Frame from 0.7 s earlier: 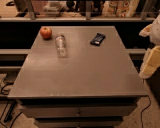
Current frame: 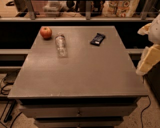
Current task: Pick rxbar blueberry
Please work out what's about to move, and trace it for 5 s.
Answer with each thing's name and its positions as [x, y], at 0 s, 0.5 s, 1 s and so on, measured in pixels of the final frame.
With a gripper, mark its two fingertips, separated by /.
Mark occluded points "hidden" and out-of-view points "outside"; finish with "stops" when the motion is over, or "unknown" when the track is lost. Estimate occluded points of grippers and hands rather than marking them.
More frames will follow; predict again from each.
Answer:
robot gripper: [139, 73]/[139, 32] [132, 66]/[134, 30] [125, 60]/[129, 28] [118, 54]/[125, 26] [112, 52]/[119, 27] [105, 50]/[114, 29] [99, 49]/[109, 32] [95, 49]/[106, 34] [91, 48]/[103, 34] [90, 45]/[100, 35] [91, 43]/[98, 35]

